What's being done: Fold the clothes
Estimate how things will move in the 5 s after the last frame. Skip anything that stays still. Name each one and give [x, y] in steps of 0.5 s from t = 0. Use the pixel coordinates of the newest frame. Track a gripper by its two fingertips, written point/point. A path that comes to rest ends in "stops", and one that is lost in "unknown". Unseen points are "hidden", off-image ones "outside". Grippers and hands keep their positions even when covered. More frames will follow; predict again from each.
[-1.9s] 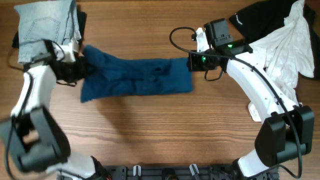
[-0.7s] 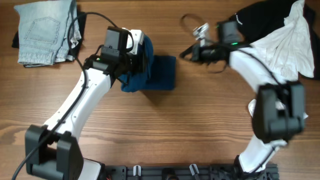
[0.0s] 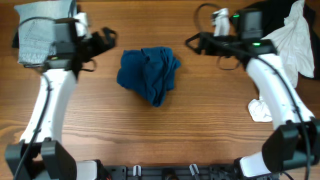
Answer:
dark blue shirt: [149, 73] [151, 74] [156, 76] [158, 77] [159, 77] [159, 76] [160, 76] [162, 76] [164, 76] [165, 74] [129, 48]
robot's left gripper: [96, 44]/[117, 35] [69, 58]/[87, 43] [69, 58]/[87, 43] [67, 58]/[86, 43] [67, 58]/[86, 43] [68, 59]/[87, 44] [68, 59]/[87, 44] [68, 59]/[87, 44] [126, 62]/[146, 64] [133, 73]/[152, 81] [89, 39]/[110, 46]
robot's right gripper: [186, 43]/[198, 44] [161, 71]/[166, 70] [172, 81]/[191, 80] [171, 60]/[185, 59] [201, 82]/[204, 82] [176, 73]/[187, 68] [173, 80]/[174, 80] [184, 97]/[186, 98] [214, 50]/[236, 59] stops

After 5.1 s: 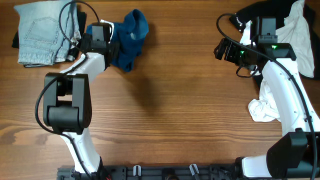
dark blue shirt: [120, 41] [118, 42] [117, 43] [116, 43] [114, 44] [95, 33] [66, 22] [40, 18] [13, 13] [14, 19] [34, 26]
robot's left gripper: [86, 40]/[108, 46] [116, 28]/[137, 27] [124, 27]/[145, 28] [124, 37]/[144, 41] [120, 40]/[131, 43] [113, 36]/[115, 37] outside [11, 7]/[15, 8] outside outside [25, 4]/[52, 11]

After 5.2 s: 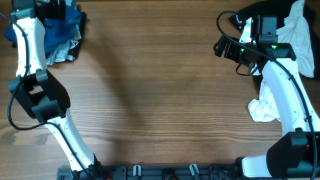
robot's left gripper: outside/[61, 4] [26, 10]/[52, 7] [41, 24]/[64, 20] outside outside outside outside outside outside outside [43, 48]/[78, 47]
robot's right gripper: [215, 47]/[237, 55] [214, 47]/[236, 55] [213, 46]/[235, 53] [252, 30]/[291, 24] [268, 75]/[312, 67] [237, 76]/[267, 72] [225, 92]/[251, 88] [220, 95]/[246, 90] stops

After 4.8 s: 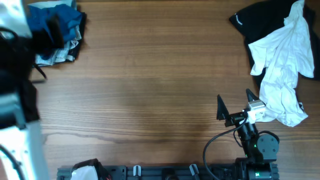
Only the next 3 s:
robot's left gripper: [20, 13]/[62, 15] [66, 80]/[97, 80] [71, 90]/[101, 91] [72, 91]/[102, 92] [77, 96]/[104, 96] stops

